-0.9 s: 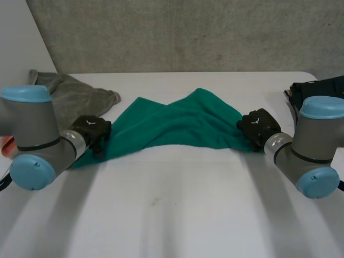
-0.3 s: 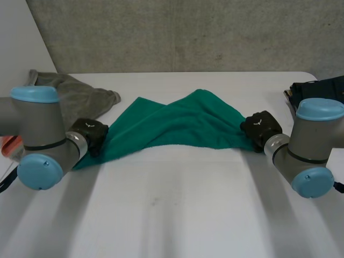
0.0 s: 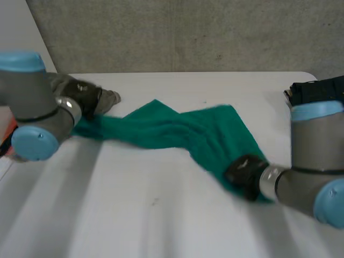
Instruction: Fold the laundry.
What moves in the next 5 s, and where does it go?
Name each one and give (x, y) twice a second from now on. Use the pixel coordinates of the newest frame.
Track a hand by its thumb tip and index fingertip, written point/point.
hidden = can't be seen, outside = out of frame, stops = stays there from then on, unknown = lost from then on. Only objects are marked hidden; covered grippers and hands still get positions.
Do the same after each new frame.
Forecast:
green towel: (188, 137) (188, 144) (178, 140) (155, 101) (161, 112) (168, 130) (167, 131) (167, 124) (165, 128) (165, 78) (168, 80)
left robot hand: (90, 118)/(96, 108) (106, 66)/(111, 49) (95, 63)/(102, 49) (95, 65)/(101, 52) (100, 117)/(107, 102) (98, 143)/(109, 124) (101, 145)/(119, 124) (98, 135)/(113, 120) (87, 141)/(97, 130) outside (98, 121)/(105, 106)
right robot hand: (248, 197)/(228, 178) (239, 143)/(216, 97) (211, 118)/(203, 98) (242, 97)/(234, 76) (248, 127)/(238, 104) (246, 151)/(235, 127) (249, 150)/(238, 126) (255, 145)/(244, 122) (263, 152)/(248, 129) (273, 72)/(264, 57) (258, 81)/(251, 65)

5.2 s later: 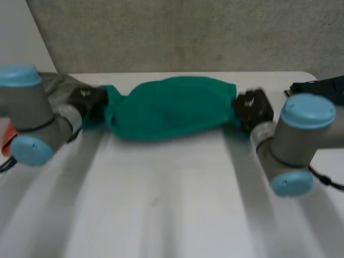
green towel: (169, 108) (162, 128) (169, 143) (179, 155) (182, 151) (182, 149) (184, 149) (182, 148) (185, 153) (187, 149) (178, 8)
left robot hand: (98, 121)/(105, 106) (88, 155)/(99, 134) (75, 170)/(86, 156) (73, 171)/(84, 156) (81, 148)/(89, 132) (76, 145)/(83, 129) (75, 140)/(82, 125) (76, 132)/(82, 118) (73, 154)/(82, 140) (68, 148)/(78, 134) outside
right robot hand: (244, 128)/(235, 107) (244, 154)/(234, 132) (258, 176)/(244, 155) (276, 186)/(258, 164) (283, 177)/(266, 151) (284, 193)/(271, 164) (288, 200)/(274, 171) (278, 205)/(265, 177) (311, 194)/(292, 170) (300, 146)/(285, 130) outside

